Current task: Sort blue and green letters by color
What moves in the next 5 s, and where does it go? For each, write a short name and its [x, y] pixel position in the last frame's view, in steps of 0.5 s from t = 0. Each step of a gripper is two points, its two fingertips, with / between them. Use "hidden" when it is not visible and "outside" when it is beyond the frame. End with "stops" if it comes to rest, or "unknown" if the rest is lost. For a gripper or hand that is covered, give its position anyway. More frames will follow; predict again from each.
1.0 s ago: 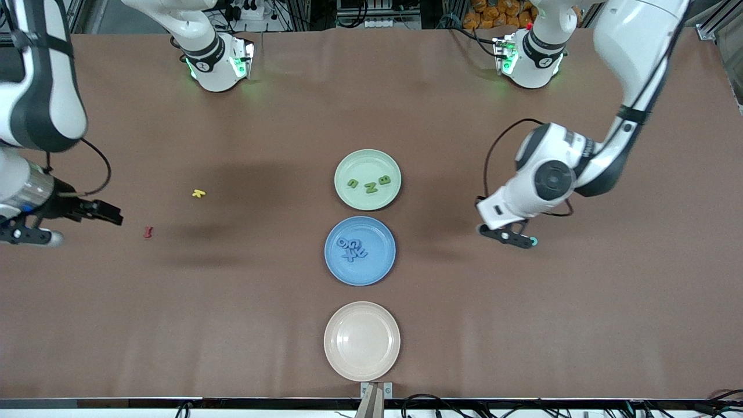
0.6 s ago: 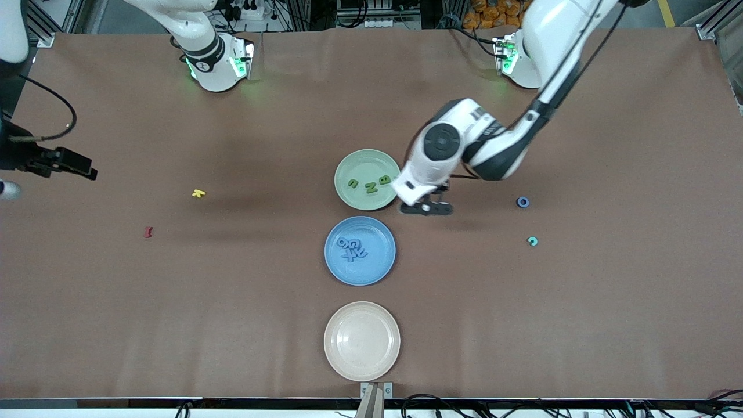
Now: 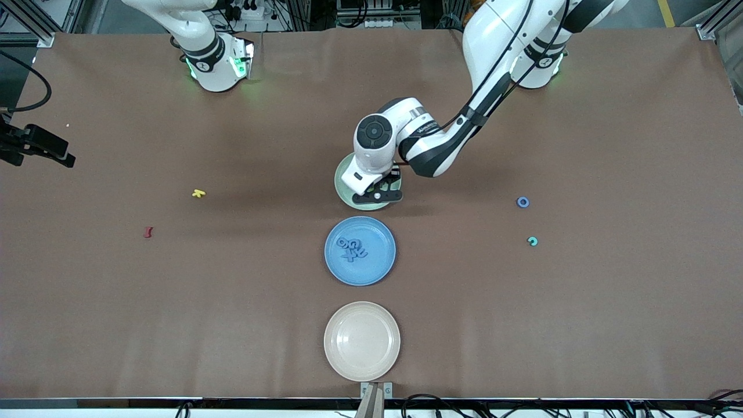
robot's left gripper: [369, 185]/[379, 184] [358, 196]/[388, 194] [389, 217]/[427, 217] [455, 203]/[501, 206] [558, 193]/[607, 191] [615, 177]/[663, 174] [617, 159]/[662, 156] [597, 151]/[644, 150] [596, 147]/[645, 145] [602, 142]/[653, 140] [603, 140]/[654, 138]

